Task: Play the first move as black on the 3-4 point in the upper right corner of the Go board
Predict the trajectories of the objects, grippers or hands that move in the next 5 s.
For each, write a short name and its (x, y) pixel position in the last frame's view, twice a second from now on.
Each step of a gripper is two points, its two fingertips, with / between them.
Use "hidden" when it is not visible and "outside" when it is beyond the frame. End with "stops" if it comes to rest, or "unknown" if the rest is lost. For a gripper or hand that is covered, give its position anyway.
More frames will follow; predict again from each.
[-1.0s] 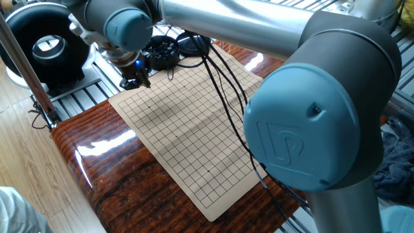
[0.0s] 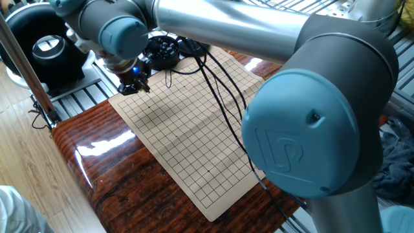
black Go stone: (148, 91) (147, 92) (146, 94) (145, 95) (144, 96) (144, 97) (145, 99) stops
gripper: (146, 90)/(146, 90) (144, 92)/(144, 92) (145, 91)/(145, 91) (143, 94)/(143, 94) (143, 95)/(143, 94) (142, 96)/(142, 96) (143, 98)/(143, 98) (145, 98)/(145, 98) (143, 99)/(145, 97) (141, 100)/(143, 97) (141, 102)/(144, 98)

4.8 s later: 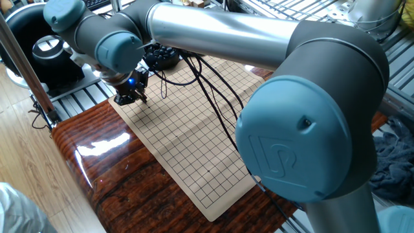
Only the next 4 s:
gripper: (141, 101)/(143, 98) (140, 103)/(146, 97) (138, 104)/(145, 96) (138, 104)/(143, 96) (138, 103)/(143, 96) (136, 106)/(142, 98) (139, 100)/(142, 97) (143, 91)/(143, 91) (145, 82)/(145, 82)

